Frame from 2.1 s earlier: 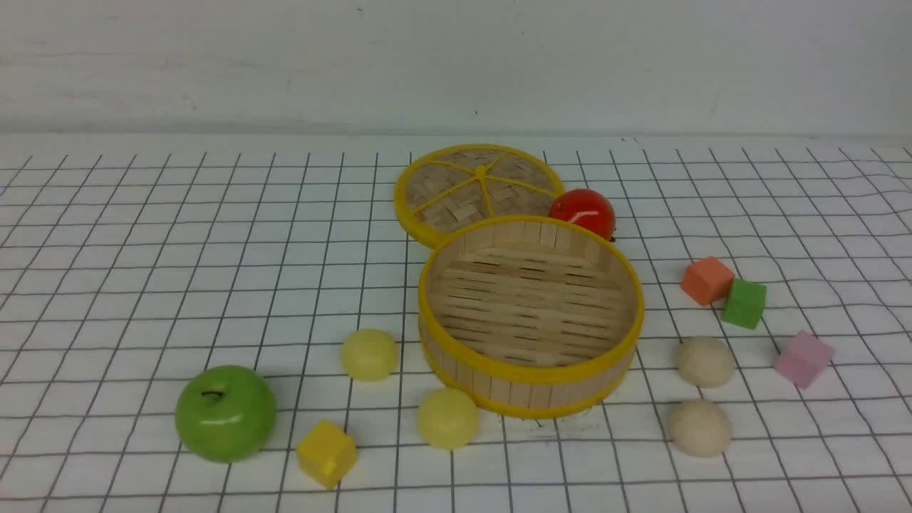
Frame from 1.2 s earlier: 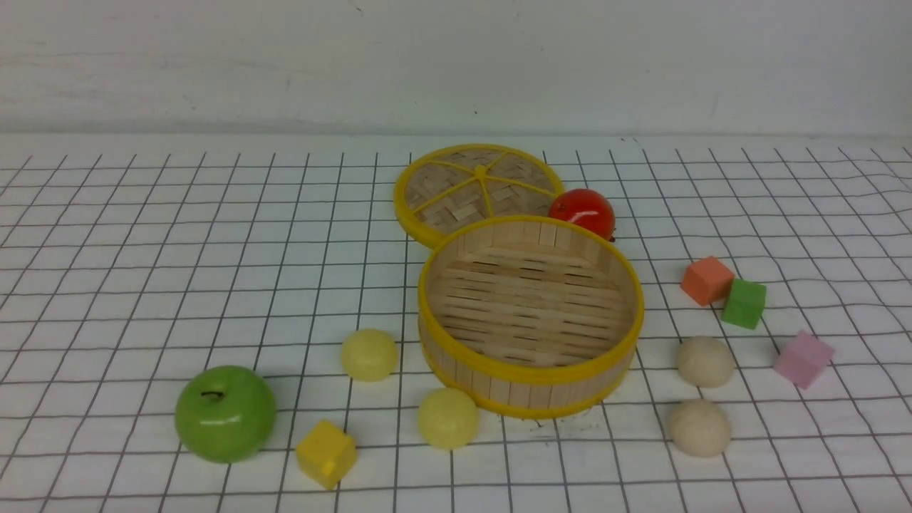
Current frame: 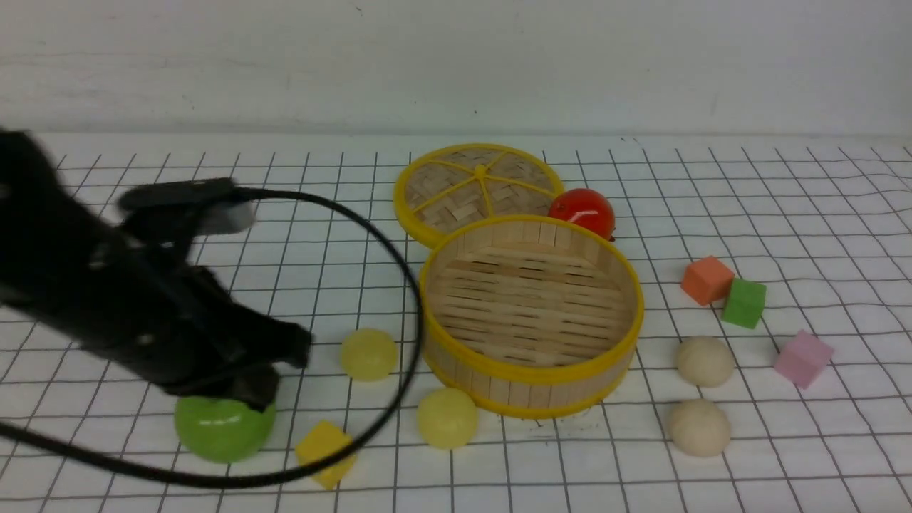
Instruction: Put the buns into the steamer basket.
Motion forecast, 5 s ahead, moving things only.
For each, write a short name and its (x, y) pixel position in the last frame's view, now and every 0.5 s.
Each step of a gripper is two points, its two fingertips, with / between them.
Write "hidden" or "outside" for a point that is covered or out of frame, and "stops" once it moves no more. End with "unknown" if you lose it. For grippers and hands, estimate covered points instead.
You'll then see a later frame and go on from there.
yellow bun: (369, 355) (369, 355) (369, 355) (367, 359) (367, 358) (369, 356) (372, 342) (390, 297) (440, 291) (469, 285) (469, 285)
robot's left gripper: (250, 389)/(250, 389) (357, 336)/(361, 337) (359, 318)/(387, 329) (360, 330)/(388, 341) (353, 321)/(384, 331) (356, 338)/(384, 349) (367, 342)/(379, 347) (412, 251)/(412, 251) (471, 269)/(482, 274) (433, 233)/(468, 243) (446, 397)/(461, 404)

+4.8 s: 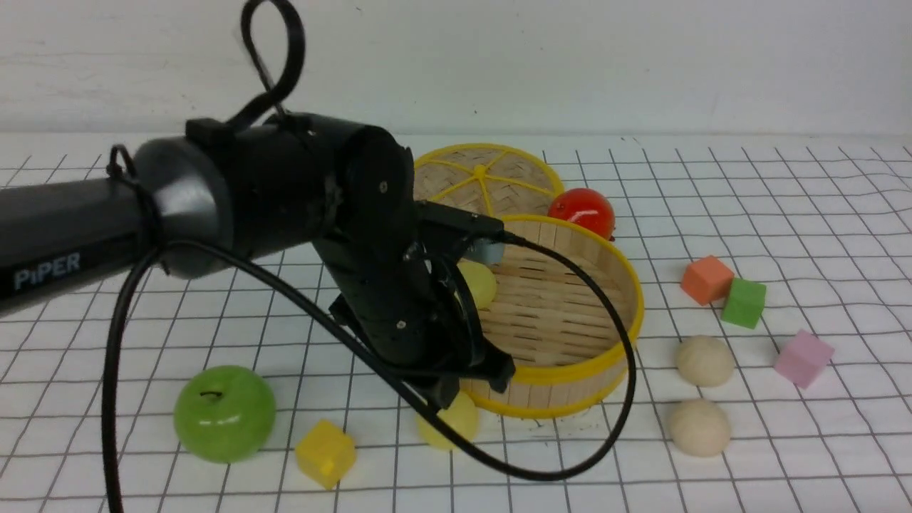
yellow bun: (447, 419) (447, 419) (442, 420) (447, 419) (447, 418) (447, 419) (444, 424) (433, 429) (527, 306) (520, 313) (520, 313)
robot's left gripper: (444, 393)/(445, 394) (447, 394)/(479, 410) (436, 396)/(462, 412) (432, 404)/(458, 420) (435, 411)/(463, 425) (436, 392)/(470, 408) (432, 398)/(462, 414) (443, 410)/(443, 410) (532, 290)/(533, 291) (500, 265)/(551, 280) (449, 168)/(449, 168)

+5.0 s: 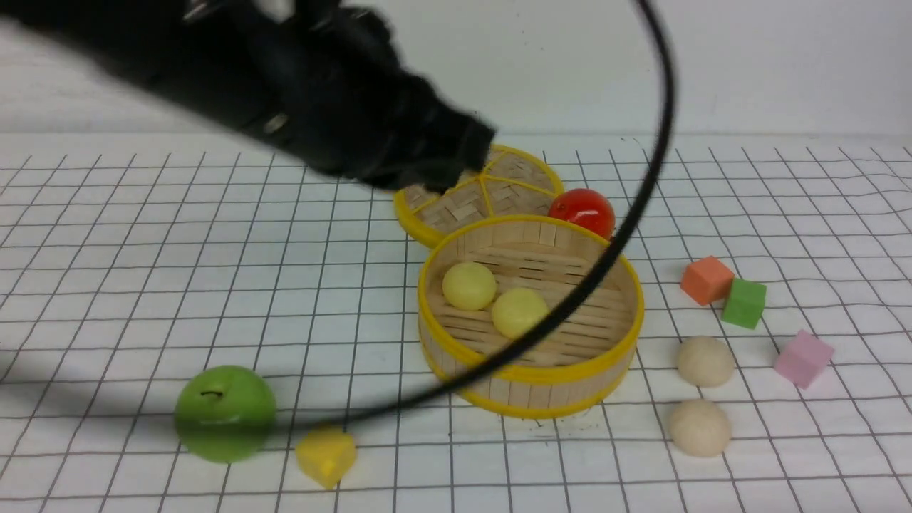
white bun: (700, 427) (700, 427) (700, 427) (700, 422) (703, 408) (705, 393) (656, 360) (589, 322) stops
robot's left gripper: (449, 168)/(449, 168) (223, 452)/(223, 452) outside outside stops
robot's right gripper: outside outside (898, 483)/(905, 485) (735, 415)/(739, 415) (678, 403)/(712, 402) (684, 409)/(694, 409) (615, 282)/(619, 281) (570, 306)/(600, 301) (697, 321)/(740, 319) (688, 335)/(717, 336) (701, 340)/(706, 340)

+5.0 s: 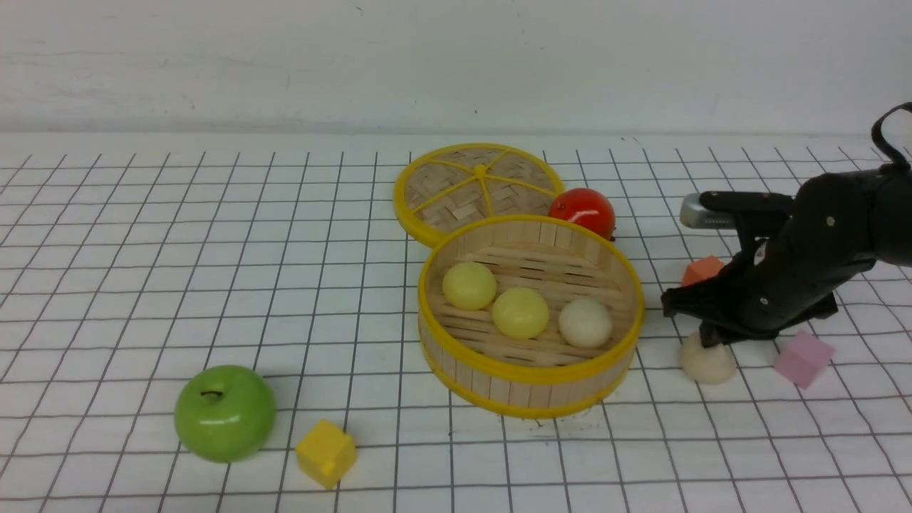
white bun: (708, 358) (596, 288) (546, 264) stops
robot's right gripper: (701, 340)/(706, 340) (589, 220)/(592, 220) (530, 242)/(564, 239) (679, 264)/(684, 263) (838, 453)/(838, 453) outside outside stops

